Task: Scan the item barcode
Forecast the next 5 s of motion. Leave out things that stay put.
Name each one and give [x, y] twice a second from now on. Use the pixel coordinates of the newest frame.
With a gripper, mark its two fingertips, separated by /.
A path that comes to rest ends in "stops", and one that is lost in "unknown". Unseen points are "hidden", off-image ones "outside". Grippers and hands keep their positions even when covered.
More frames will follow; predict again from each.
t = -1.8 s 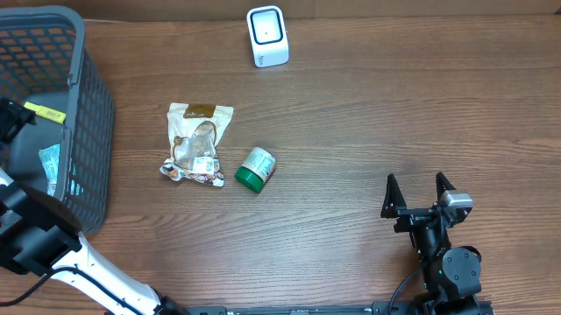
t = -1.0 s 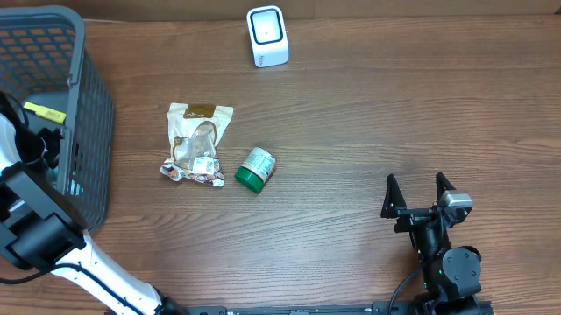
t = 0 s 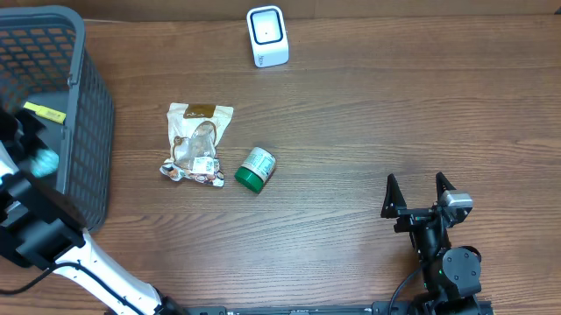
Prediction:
teal packet: [41, 161] [87, 87] [153, 75] [220, 138] [231, 157] stops
left gripper: [40, 140]/[40, 156] [91, 75]/[93, 94] [160, 69]/[158, 82] [230, 128]/[216, 129] [235, 114]/[222, 127] [184, 61]/[187, 95] [63, 92]/[70, 123] [44, 125]/[35, 150] [43, 152]/[27, 176] [52, 175]/[36, 202] [56, 188]/[42, 216]

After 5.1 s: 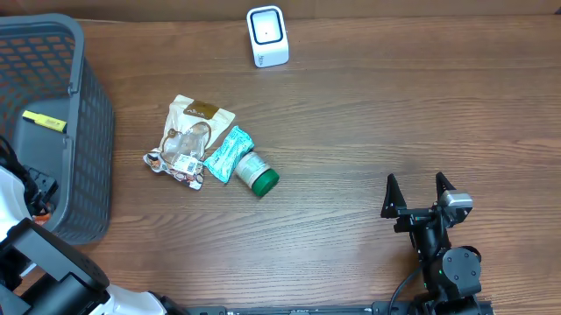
orange tissue pack: [41, 218] [42, 218] [48, 218] [58, 219] [64, 220] stops
left gripper: [55, 188]/[42, 215] [58, 186]/[45, 215] [58, 186]/[48, 215] [57, 188]/[50, 214] [57, 188]/[51, 214] [58, 186]/[51, 215] [47, 174]/[39, 199] [34, 160]/[24, 179] [49, 166]/[42, 194] [58, 175]/[53, 207] [58, 179]/[53, 210]

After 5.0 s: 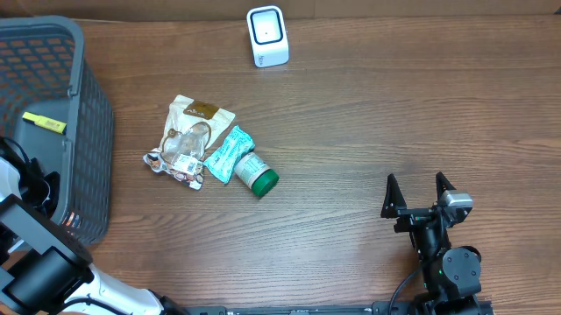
orange tissue pack: [63, 218] [40, 191] [35, 160] [36, 161] [37, 161] [37, 161] [37, 161] [74, 124] [114, 84] [210, 131] [213, 166]
left gripper: [58, 179]/[53, 210] [39, 170]/[28, 187] [15, 129]/[7, 147] [34, 137]/[22, 163] [52, 145]/[36, 179] [55, 151]/[41, 180] [54, 157]/[42, 179] [89, 121]/[81, 143] [124, 81]/[123, 105] [216, 124]/[213, 149] [228, 152]/[204, 165]

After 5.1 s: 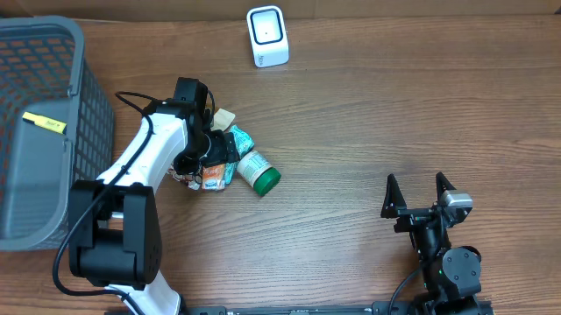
left gripper: [231, 157]/[202, 168] [234, 119]/[211, 138] [191, 53]/[189, 85] [109, 26]/[103, 61] [69, 76]/[55, 111] [55, 113]/[35, 146] [63, 109]/[42, 139] [64, 104]/[46, 131] [64, 107]/[46, 131] [38, 85]/[18, 116] [47, 113]/[29, 136]

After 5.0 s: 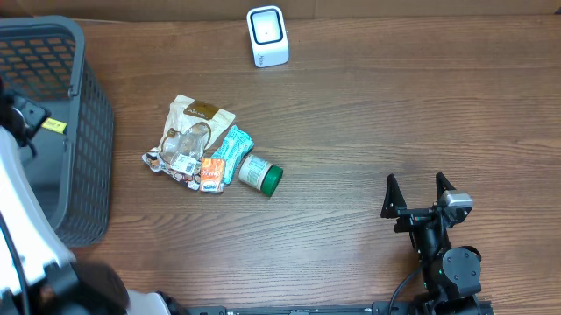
left gripper: [47, 113]/[29, 136] [52, 103]/[35, 131] [59, 101]/[39, 129] [61, 102]/[41, 129] [61, 103]/[41, 129] [54, 101]/[35, 127] [49, 98]/[30, 124] [61, 96]/[43, 124] [51, 101]/[34, 128] [48, 103]/[31, 129] [55, 96]/[39, 124]

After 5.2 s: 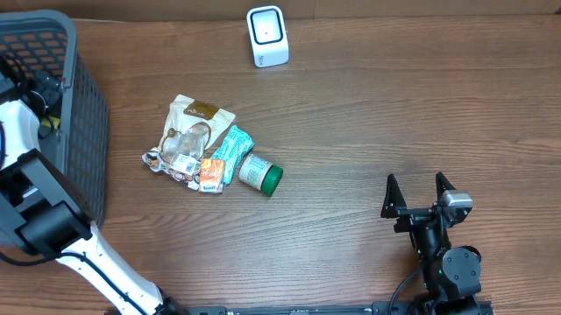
yellow highlighter: [39, 120] hidden hidden hidden hidden [34, 120] hidden [159, 179] stops
left gripper: [59, 91]/[42, 121] [58, 112]/[48, 138] [58, 116]/[48, 136] [52, 111]/[42, 132] [45, 107]/[35, 128] [40, 103]/[30, 124] outside [133, 42]/[128, 63] [140, 36]/[138, 61] [177, 41]/[176, 72] [209, 51]/[207, 84]

